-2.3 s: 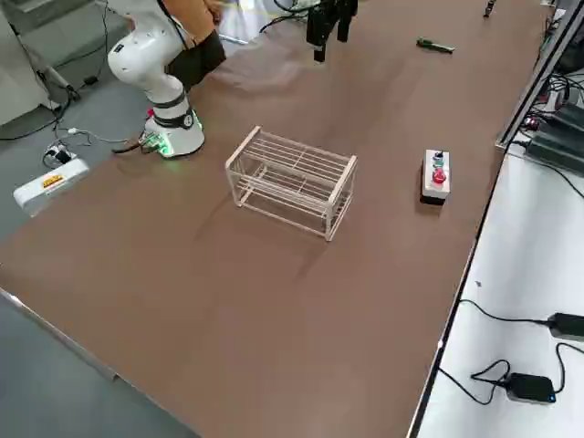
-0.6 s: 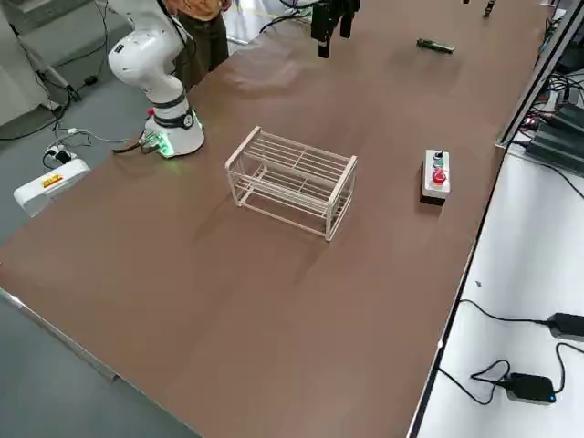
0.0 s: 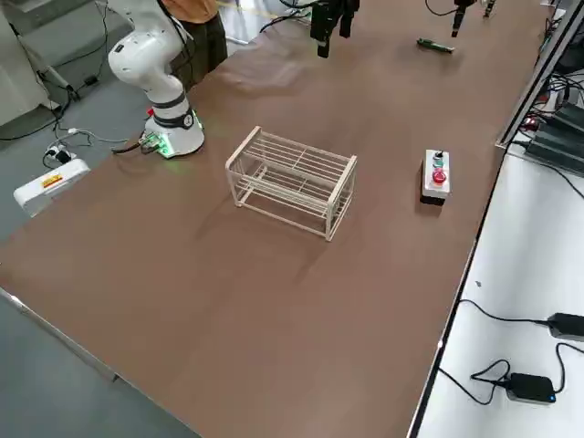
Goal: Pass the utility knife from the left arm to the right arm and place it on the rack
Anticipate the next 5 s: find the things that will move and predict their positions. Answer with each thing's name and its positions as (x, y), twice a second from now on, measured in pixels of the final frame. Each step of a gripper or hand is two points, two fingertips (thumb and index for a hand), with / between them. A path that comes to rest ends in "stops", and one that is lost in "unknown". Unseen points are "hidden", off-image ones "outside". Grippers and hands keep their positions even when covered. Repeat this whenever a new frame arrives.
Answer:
green utility knife: (435, 46) (435, 46) (435, 46) (436, 45) (437, 44) (438, 42) (439, 33) (440, 24) (437, 17) (431, 12) (426, 7)
robot's left gripper: (459, 37)/(463, 28) (449, 44)/(452, 35) (445, 48)/(449, 40) (443, 51)/(447, 43) (446, 49)/(448, 46) (449, 47)/(450, 44) (458, 33)/(458, 29) (455, 24)/(452, 20) (441, 29)/(435, 25) (431, 25)/(424, 22) (434, 15)/(426, 13)
robot's right gripper: (323, 55)/(343, 37) (323, 55)/(343, 37) (324, 55)/(343, 36) (326, 52)/(345, 34) (329, 47)/(347, 28) (330, 45)/(348, 27) (332, 43)/(349, 24) (357, 12)/outside outside outside outside

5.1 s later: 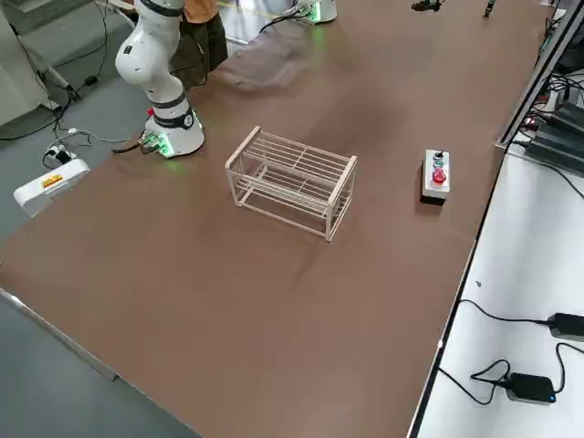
robot's left gripper: (434, 12)/(426, 9) (424, 10)/(416, 7) (423, 9)/(414, 6) (426, 2)/outside outside outside outside outside outside outside outside
robot's right gripper: outside outside outside stops

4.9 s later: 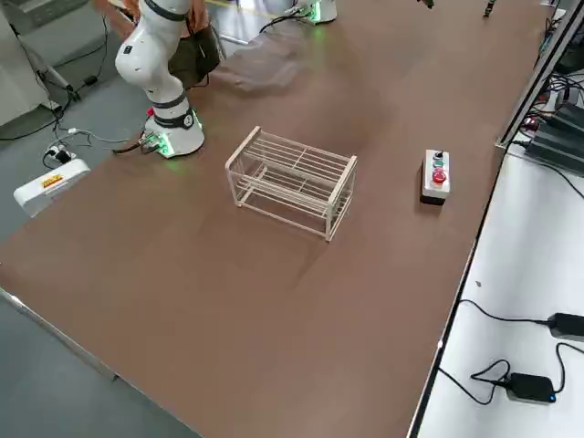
green utility knife: (424, 0) (423, 5) (421, 10) (413, 22) (378, 60) (347, 96) (335, 122) (325, 141) (317, 149) (310, 157) (311, 157)
human hand: outside outside outside (214, 31)/(219, 37) (225, 29)/(230, 35) (234, 26)/(238, 33) outside outside outside (231, 22)/(235, 28) (231, 22)/(235, 28)
robot's right gripper: (420, 0)/outside outside outside (403, 23)/(400, 16) (356, 62)/(358, 56) (324, 104)/(324, 104) (314, 130)/(314, 130) (307, 142)/(307, 142) (297, 150)/(297, 150) (296, 154)/(297, 153) (294, 159)/(300, 148)

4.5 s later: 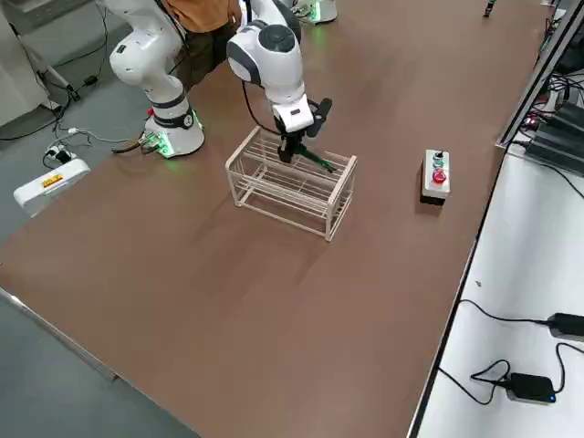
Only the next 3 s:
robot's right gripper: (296, 154)/(297, 153) (294, 159)/(300, 148) (295, 160)/(302, 144) (302, 142)/(312, 117) (307, 100)/(320, 75) (326, 72)/(345, 51) (316, 66)/(337, 46)

